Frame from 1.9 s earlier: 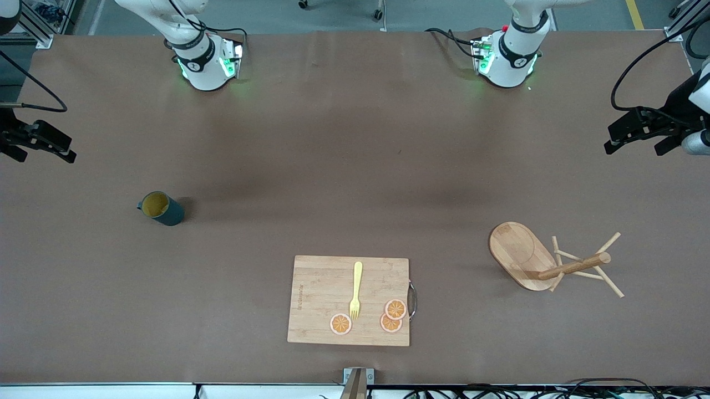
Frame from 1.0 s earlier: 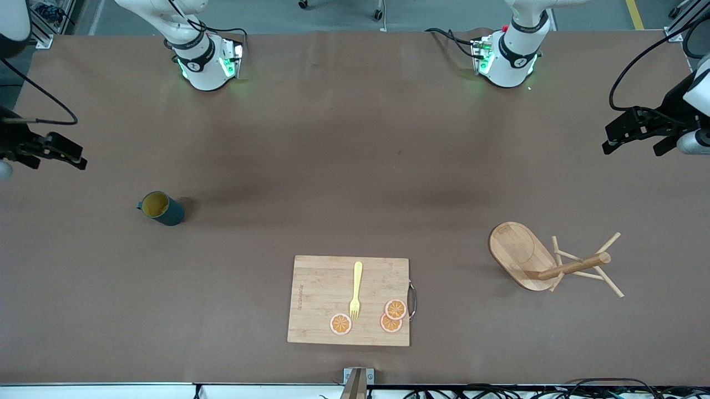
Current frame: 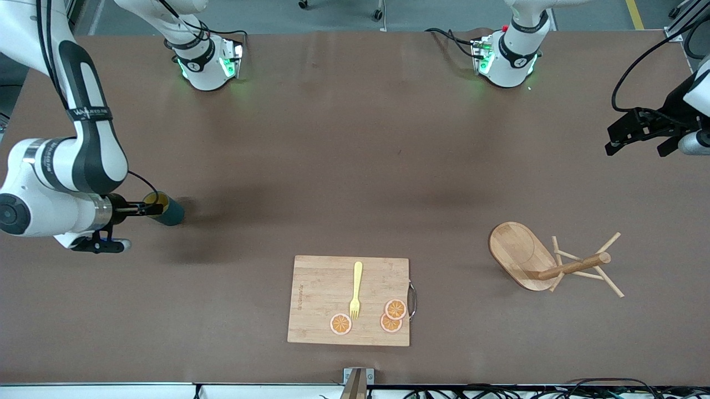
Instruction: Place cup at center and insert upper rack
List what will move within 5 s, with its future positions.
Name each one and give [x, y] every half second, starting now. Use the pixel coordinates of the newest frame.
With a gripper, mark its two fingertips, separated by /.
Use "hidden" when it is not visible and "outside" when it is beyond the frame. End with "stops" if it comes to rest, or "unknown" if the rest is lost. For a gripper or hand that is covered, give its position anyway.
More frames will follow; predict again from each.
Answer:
dark teal mug: [162, 208] [162, 208] [162, 208] [162, 208] [162, 208] [164, 209] [177, 210] hidden hidden hidden hidden
robot's right gripper: [128, 206]/[160, 207] [148, 208]/[176, 209] [152, 205]/[178, 205] [158, 205]/[181, 206] [166, 206]/[176, 206] [169, 206]/[172, 206] [176, 205]/[178, 205] [253, 198]/[256, 198] [338, 170]/[340, 170] [374, 165]/[376, 166] [381, 159]/[383, 159]

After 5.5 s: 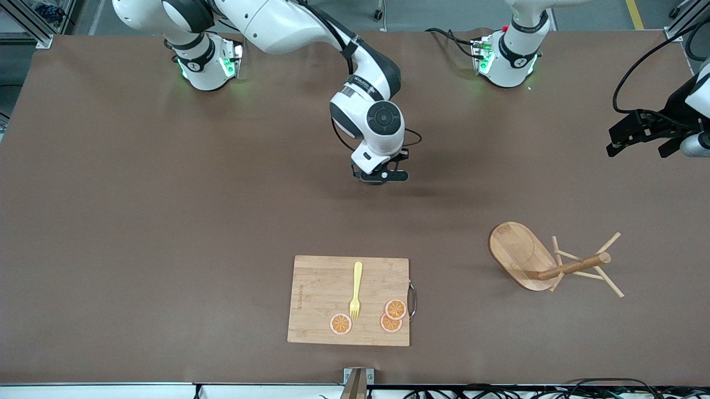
robot's left gripper: [611, 153]/[659, 154] [610, 153]/[659, 154] [605, 153]/[653, 154] [560, 144]/[606, 151] [447, 105]/[492, 108] [353, 88]/[394, 87] [318, 97]/[353, 89] [314, 111]/[344, 103] [330, 127]/[358, 121] [335, 140]/[361, 134] [336, 153]/[362, 149]
robot's right gripper: [384, 160]/[386, 160] [381, 160]/[389, 161] [376, 158]/[403, 161] [343, 170]/[376, 177] [230, 212]/[264, 225] [121, 228]/[156, 239] [42, 200]/[83, 208] [6, 179]/[51, 184] [5, 178]/[50, 183] [11, 169]/[55, 173] [24, 163]/[66, 166]

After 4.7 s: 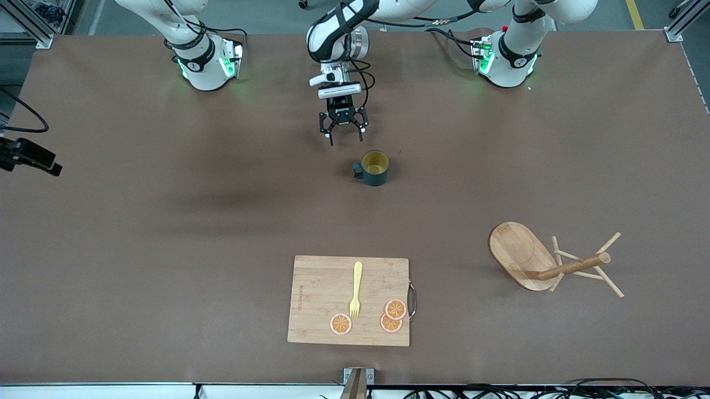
dark teal mug: [374, 168] [374, 168] [374, 168] [374, 168] [374, 168] [373, 169] [369, 170] [364, 169] [362, 163] [372, 159] [390, 164]
robot's left gripper: [334, 146]/[360, 142] [336, 156]/[360, 153] [338, 162]/[360, 159] [335, 169]/[358, 166] [337, 177]/[358, 174] [340, 180]/[358, 177] [345, 181]/[352, 180] [346, 181]/[348, 181] [341, 176]/[343, 175] [345, 169]/[347, 168] [357, 177]/[359, 176]
robot's right gripper: [15, 167]/[58, 171] [29, 161]/[71, 165] [37, 151]/[79, 153] stops

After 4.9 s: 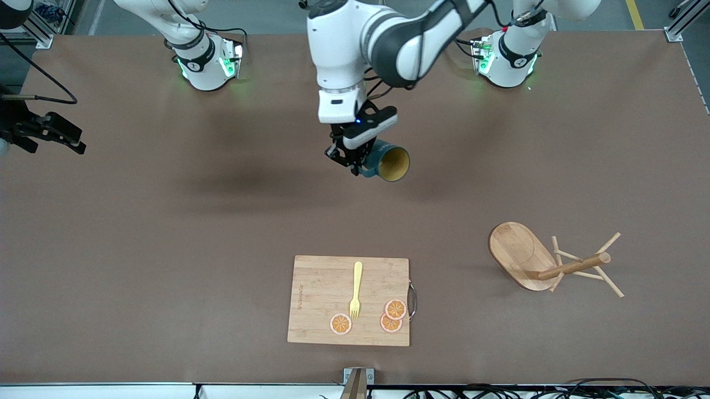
dark teal mug: [386, 161] [410, 180] [441, 191] [474, 200] [498, 211] [518, 223] [534, 234] [541, 243] [548, 252] [553, 257] [555, 256]
robot's left gripper: [355, 174]/[357, 173] [376, 194]/[378, 193] [412, 207]/[413, 205] [460, 223]/[461, 221] [499, 239]/[498, 237] [515, 250]/[515, 248] [524, 259]/[524, 257] [539, 267]/[538, 265] [552, 275]/[551, 273] [581, 292]/[573, 272] [622, 279]/[614, 244]

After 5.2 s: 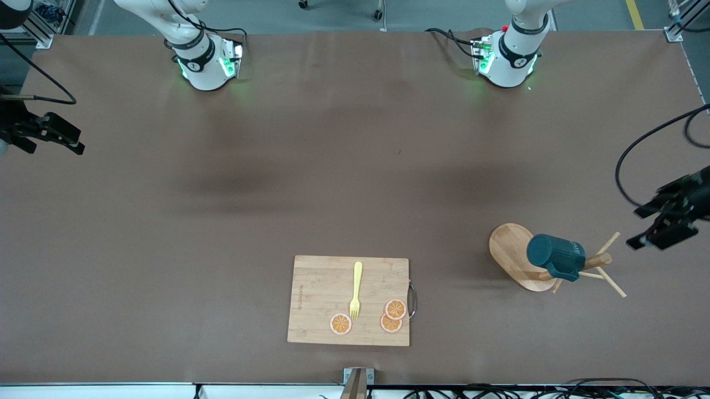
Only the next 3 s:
robot's left gripper: [632, 245]/[639, 217] [649, 191]/[683, 180] [634, 154]/[677, 148] [600, 156]/[645, 156] [590, 162]/[635, 162] [596, 163]/[640, 162] [610, 162]/[659, 160]

